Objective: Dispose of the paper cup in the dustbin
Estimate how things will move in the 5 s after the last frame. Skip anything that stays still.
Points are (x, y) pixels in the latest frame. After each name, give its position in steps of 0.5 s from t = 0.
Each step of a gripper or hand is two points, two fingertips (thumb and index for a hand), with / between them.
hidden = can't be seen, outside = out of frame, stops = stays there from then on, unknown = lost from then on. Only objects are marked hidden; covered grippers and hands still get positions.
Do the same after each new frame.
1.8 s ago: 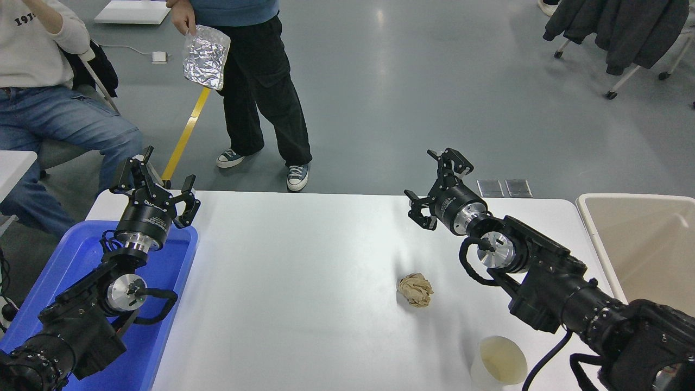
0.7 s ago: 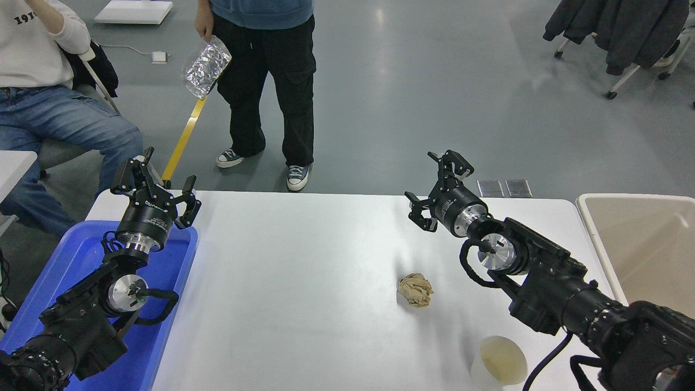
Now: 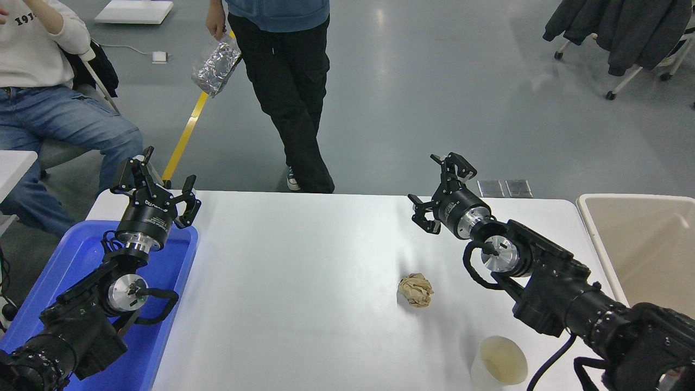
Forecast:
white paper cup: (498, 364) (498, 364) (498, 364) (498, 364) (498, 364) (498, 364) (498, 364) (498, 364) (498, 364) (502, 364) (519, 357)
silver foil bag: (217, 65) (228, 71) (241, 79) (266, 96) (304, 105) (297, 90) (285, 74) (271, 75) (266, 84) hidden hidden
standing person's left hand (as seen in image): (220, 38)/(214, 38) (226, 43)/(220, 44) (235, 51)/(228, 52) (256, 69)/(249, 69) (291, 77)/(283, 78) (298, 61)/(292, 61) (293, 47)/(287, 46) (272, 50)/(265, 49) (271, 55)/(265, 54) outside outside
seated person's left hand (as seen in image): (8, 12)/(5, 20) (15, 69)/(17, 77) (22, 114)/(27, 124) stops
robot's right gripper: (433, 154)/(411, 190) (416, 141)/(396, 180) (405, 158)/(398, 199) (435, 199)/(445, 233) (464, 260)/(490, 277) (499, 313)/(530, 320) (518, 353)/(550, 356) (505, 358)/(536, 360) (500, 353)/(524, 355) (506, 359)/(506, 359) (519, 360)/(519, 360)

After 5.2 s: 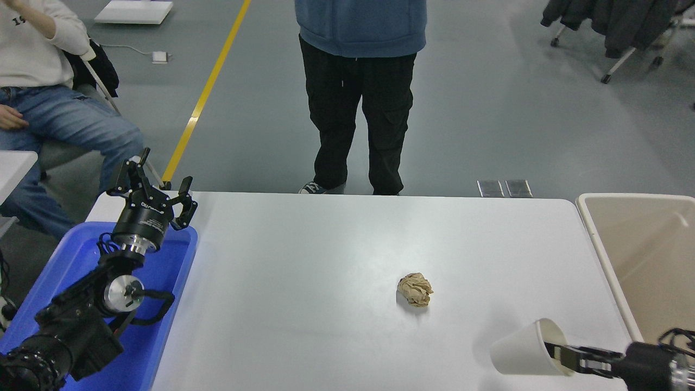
white paper cup: (533, 350) (600, 276) (663, 208) (688, 201) (693, 232) hidden (692, 287) (682, 301) (674, 310) hidden hidden
silver foil bag: hidden (437, 1) (439, 3) (438, 3) (437, 3) (438, 3) hidden hidden hidden hidden (298, 99)
robot's right gripper: (539, 346)/(539, 346) (605, 274)/(605, 274) (674, 211)/(674, 211) outside outside outside outside outside outside/(680, 339) outside/(683, 342) outside/(672, 272)

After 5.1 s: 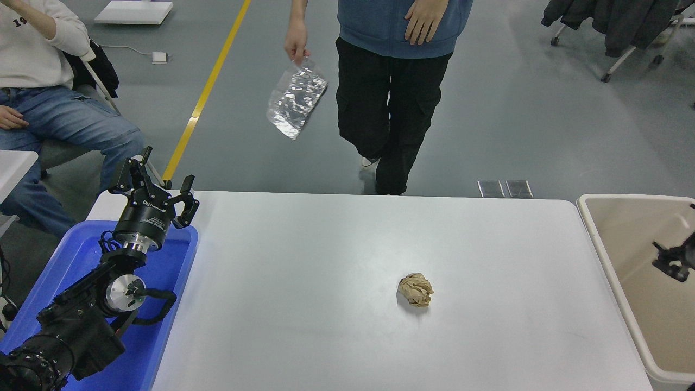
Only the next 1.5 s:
silver foil bag: (298, 99) hidden hidden (346, 81)
standing person's left hand (as seen in image): (301, 61)/(293, 61) outside outside (347, 54)/(340, 53)
standing person's right hand (as seen in image): (406, 17)/(406, 39) (410, 49)/(413, 66) (468, 66)/(469, 77) (518, 73)/(515, 80)
robot's right gripper: outside/(664, 243) (609, 130)/(576, 169) (505, 131)/(482, 171) (468, 138)/(444, 176)

